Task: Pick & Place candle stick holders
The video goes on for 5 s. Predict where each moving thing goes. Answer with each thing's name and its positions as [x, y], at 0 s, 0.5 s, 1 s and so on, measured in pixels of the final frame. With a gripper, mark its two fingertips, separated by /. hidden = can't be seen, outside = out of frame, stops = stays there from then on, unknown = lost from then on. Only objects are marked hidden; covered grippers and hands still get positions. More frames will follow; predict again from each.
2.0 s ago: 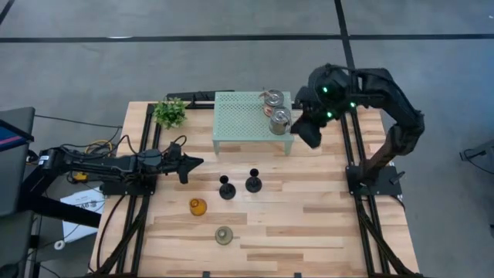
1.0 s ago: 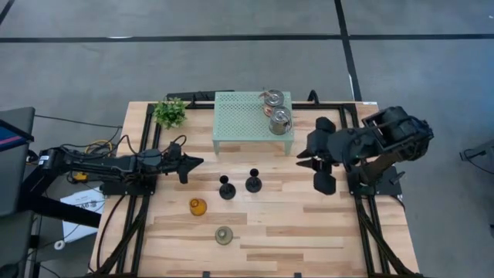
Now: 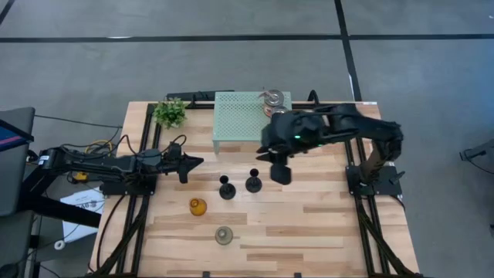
black metal candlestick holder: [254, 181] [254, 181] [254, 181] [254, 181] [254, 181] [254, 181] [252, 182] [251, 177] [254, 155] [257, 128] [260, 117]
robot's right gripper: [256, 161]/[257, 156] [261, 166]/[261, 162] [256, 176]/[256, 173] [255, 181]/[254, 178] [251, 183]/[251, 179] [253, 179]/[253, 176] [254, 175]/[254, 174] [254, 167]/[254, 167] [265, 146]/[265, 146] [266, 123]/[266, 123] [267, 110]/[267, 110]

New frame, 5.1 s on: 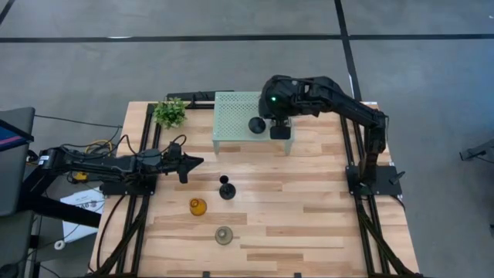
robot's right gripper: [268, 109]/[268, 109] [269, 111]/[269, 111] [268, 112]/[268, 112] [267, 113]/[267, 113] [266, 111]/[266, 111] [262, 111]/[262, 108] [260, 113]/[261, 110] [261, 113]/[261, 106] [258, 108]/[259, 100] [279, 136]/[280, 129] [295, 142]/[295, 142]

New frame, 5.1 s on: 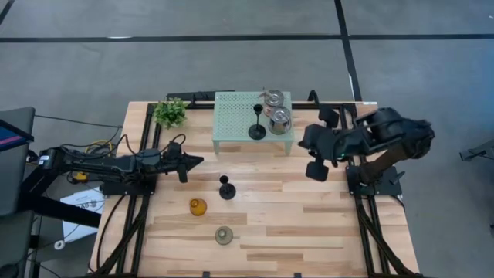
robot's left gripper: [204, 159]/[204, 159] [205, 160]/[205, 161] [210, 157]/[210, 158] [214, 161]/[214, 161] [209, 174]/[209, 174] [218, 171]/[219, 173] [219, 159]/[221, 164] [222, 158]/[223, 162] [226, 166]/[229, 168] [226, 169]/[228, 171] [220, 174]/[223, 176]
robot's right gripper: [299, 143]/[299, 143] [294, 155]/[294, 155] [286, 152]/[286, 152] [285, 150]/[285, 150] [288, 153]/[288, 153] stops

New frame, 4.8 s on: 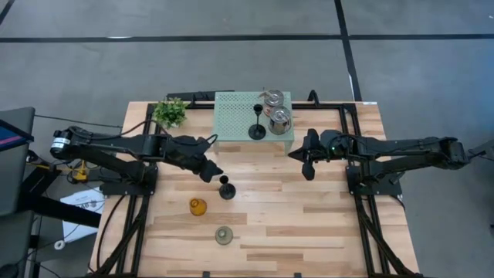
black metal candlestick holder: [226, 188] [226, 188] [226, 188] [230, 188] [227, 166] [223, 138] [224, 114] [224, 93] [222, 93] [223, 95] [224, 97]
robot's left gripper: [221, 170]/[223, 172] [221, 177]/[224, 179] [223, 179]/[226, 181] [223, 177]/[223, 177] [214, 159]/[214, 159] [215, 121]/[215, 121] [212, 91]/[212, 91] [216, 82]/[217, 82] stops

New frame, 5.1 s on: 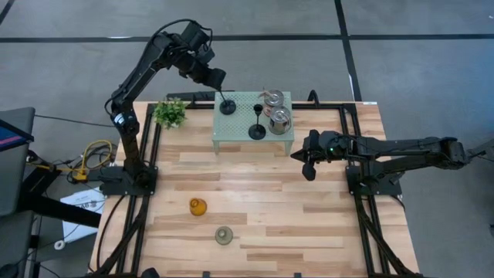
robot's left gripper: [215, 84]/[218, 85] [217, 81]/[220, 82] [219, 78]/[222, 79] [220, 63]/[223, 64] [212, 72]/[214, 75] [223, 100]/[224, 105] [212, 142]/[212, 142] [196, 171]/[196, 171] [189, 185]/[190, 186] [191, 194]/[192, 198] [190, 195]/[194, 201]
robot's right gripper: [290, 156]/[290, 156] [290, 156]/[290, 156] [290, 156]/[290, 156] [290, 156]/[290, 156] [290, 156]/[290, 156] [304, 164]/[304, 164] [315, 159]/[315, 159] stops

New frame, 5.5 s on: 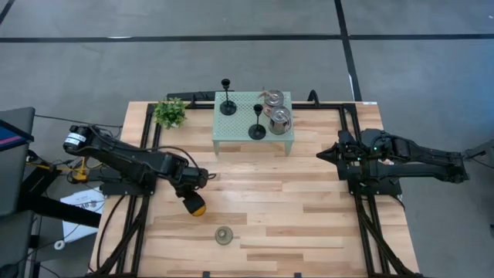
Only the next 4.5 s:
amber glass candle holder: [198, 206] [199, 207] [197, 203] [202, 178] [212, 148] [220, 126] [221, 124] [222, 126] stops
robot's left gripper: [192, 201]/[195, 205] [194, 203]/[195, 204] [192, 198]/[193, 200] [201, 179]/[202, 180] [203, 141]/[204, 142] [216, 119]/[217, 120] [214, 118]/[215, 119] [216, 122]/[217, 124] [216, 124]/[217, 125] [218, 120]/[219, 122]

